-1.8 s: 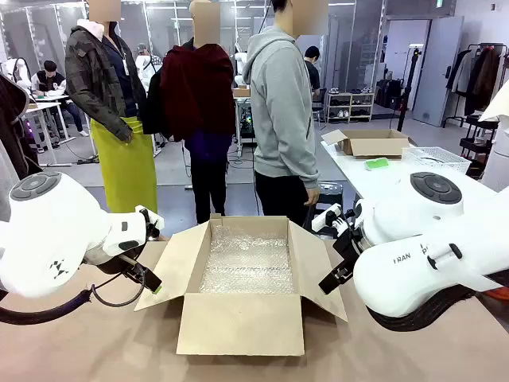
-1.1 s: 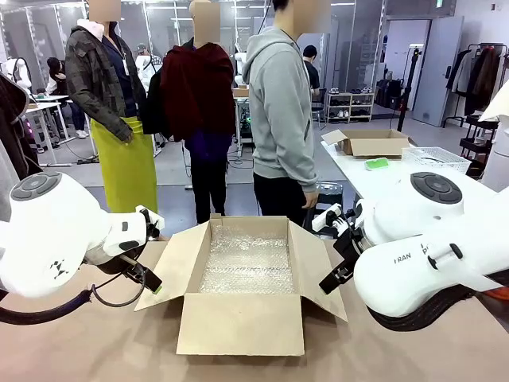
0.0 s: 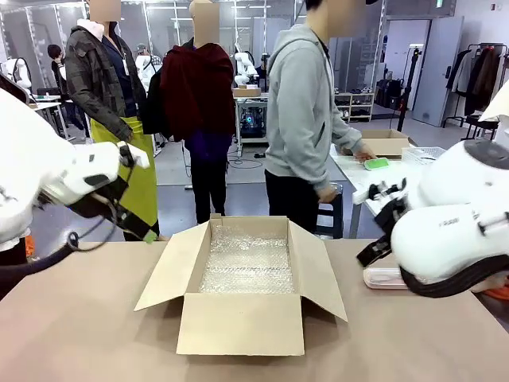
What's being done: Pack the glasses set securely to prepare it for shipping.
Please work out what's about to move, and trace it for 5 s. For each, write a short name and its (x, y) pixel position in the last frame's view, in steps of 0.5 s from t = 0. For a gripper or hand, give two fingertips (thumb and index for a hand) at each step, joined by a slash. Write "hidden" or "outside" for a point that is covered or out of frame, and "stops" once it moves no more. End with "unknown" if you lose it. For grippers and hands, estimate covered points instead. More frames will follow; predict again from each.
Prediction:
green glasses case with clear lid: (376, 164) (361, 145) (360, 126) (365, 137) (363, 140) (358, 139) (353, 137) (349, 134) (349, 128) (354, 120) (358, 114)
hand on the left: (336, 196)/(330, 202) (413, 142)/(416, 146) (429, 153)/(428, 158) (413, 139)/(415, 145) (397, 131)/(401, 137) (381, 127)/(384, 133) (364, 123)/(368, 130) (352, 125)/(354, 132) (348, 123)/(350, 133) (353, 113)/(358, 123) (357, 108)/(362, 119)
hand on the right: (363, 159)/(375, 160) (358, 146)/(368, 150) outside outside outside outside (344, 135)/(350, 141) (342, 133)/(348, 141) (343, 127)/(348, 139) (348, 120)/(354, 132) (354, 116)/(362, 125)
robot's left gripper: (153, 239)/(129, 223) (142, 210)/(119, 195) stops
robot's right gripper: (390, 251)/(361, 265) (428, 250)/(399, 261) (432, 248)/(402, 260) (425, 235)/(400, 247) (414, 218)/(393, 230) (402, 223)/(409, 246) (404, 228)/(417, 250) (398, 239)/(411, 261) (396, 259)/(410, 281) (392, 269)/(406, 291) (391, 276)/(402, 294)

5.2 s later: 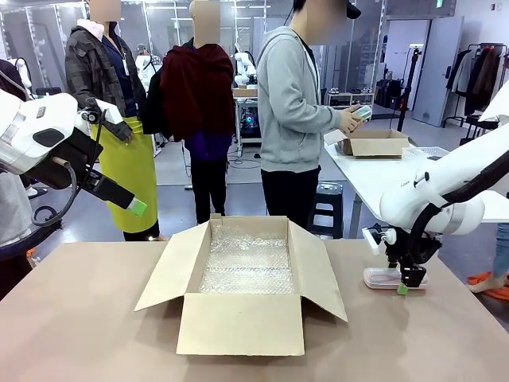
pink glasses case with clear lid: (396, 279) (397, 272) (404, 252) (406, 243) (379, 234) (332, 229) (271, 227) (253, 235) (252, 247) (252, 255) (251, 257)
green glasses case with clear lid: (359, 114) (355, 130) (357, 123) (357, 122) (355, 125) hidden hidden hidden hidden hidden hidden
hand on the left: (359, 106)/(362, 119) (355, 123)/(356, 130) (359, 117)/(362, 125) (360, 115)/(363, 125) (357, 118)/(359, 128) (342, 136)/(342, 146) (317, 164)/(315, 174) outside outside outside outside
hand on the right: (355, 115)/(364, 123) (350, 131)/(357, 138) (352, 125)/(359, 133) (352, 123)/(360, 132) (349, 128)/(354, 137) (340, 141)/(345, 148) (328, 160)/(333, 165) outside outside outside outside
robot's right gripper: (391, 279)/(399, 292) (391, 271)/(400, 286) (397, 243)/(407, 257) (398, 243)/(407, 257) (390, 239)/(399, 253) (320, 222)/(326, 235) (263, 220)/(265, 233) (249, 233)/(250, 245) (250, 247)/(250, 258) (251, 250)/(251, 265) (250, 246)/(249, 263)

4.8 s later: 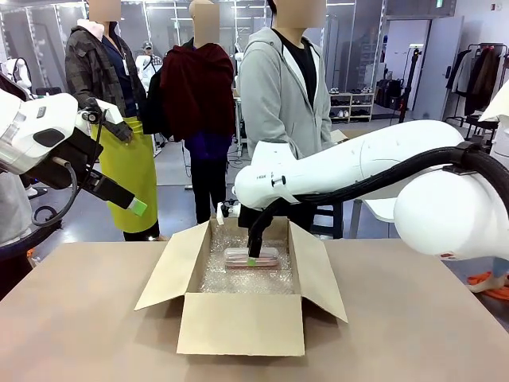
robot's right gripper: (250, 248)/(249, 264) (250, 245)/(250, 262) (251, 245)/(250, 263) (251, 245)/(250, 262) (253, 231)/(251, 248) (280, 223)/(275, 238) (330, 212)/(318, 228) (393, 219)/(372, 230) (430, 227)/(404, 235) stops

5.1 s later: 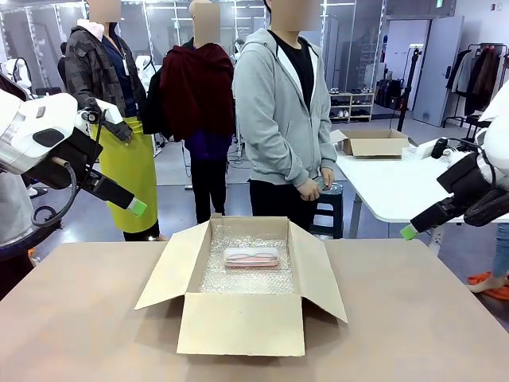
green glasses case with clear lid: (317, 184) (317, 184) (317, 184) (317, 183) (318, 183) (320, 184) (326, 190) (336, 203) (346, 216) (382, 261) (390, 274)
hand on the left: (321, 190)/(317, 199) (320, 191)/(316, 200) (320, 190)/(316, 200) (320, 190)/(316, 199) (321, 190)/(317, 199) (323, 191)/(319, 199) (327, 194)/(324, 203) (331, 202)/(332, 213) (336, 209)/(340, 222) (366, 241)/(368, 259) (371, 261)/(381, 276)
hand on the right: (324, 181)/(328, 189) (324, 182)/(328, 190) (324, 181)/(328, 189) (324, 180)/(327, 189) (325, 180)/(328, 189) (328, 181)/(330, 189) (328, 182)/(332, 190) (326, 182)/(331, 190) (324, 182)/(331, 190) (314, 177)/(319, 184) outside

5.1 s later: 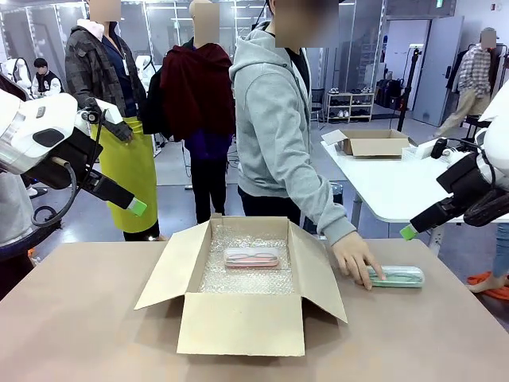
hand on the left: (372, 265)/(384, 279) (342, 215)/(340, 224) (306, 216)/(301, 224) (351, 193)/(351, 200) (367, 181)/(376, 186) (359, 183)/(364, 189) (350, 185)/(352, 192) (350, 183)/(350, 190) (363, 176)/(362, 183) (375, 168)/(374, 175) (383, 164)/(381, 170)
robot's right gripper: (429, 226)/(404, 236) (429, 226)/(404, 236) (440, 220)/(414, 223) (426, 235)/(399, 235) (415, 250)/(390, 252) (404, 252)/(389, 261) (404, 255)/(408, 270) (404, 256)/(408, 272) (398, 259)/(412, 278) (392, 265)/(407, 285) (384, 272)/(397, 292)

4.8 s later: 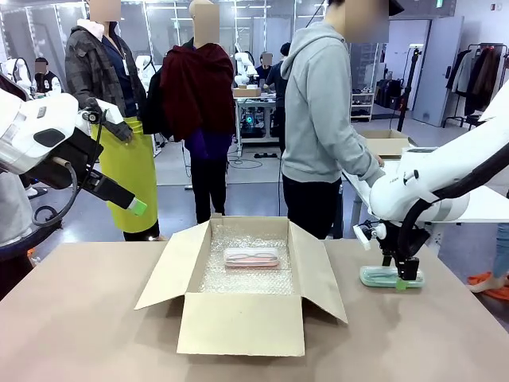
green glasses case with clear lid: (392, 276) (392, 271) (392, 265) (374, 251) (343, 232) (312, 213) (270, 233) (254, 257) (256, 273) (258, 278) (258, 282)
hand on the left: (383, 164)/(381, 170) outside outside outside outside (359, 177)/(360, 185) outside outside (384, 85)/(390, 91) (375, 64)/(380, 71) outside
robot's right gripper: (386, 269)/(400, 289) (386, 277)/(396, 292) (389, 276)/(391, 280) (388, 234)/(395, 247) (373, 221)/(376, 232) (308, 214)/(306, 224) (262, 234)/(258, 245) (253, 260)/(249, 271) (257, 277)/(255, 289) (259, 271)/(256, 286) (260, 269)/(257, 286)

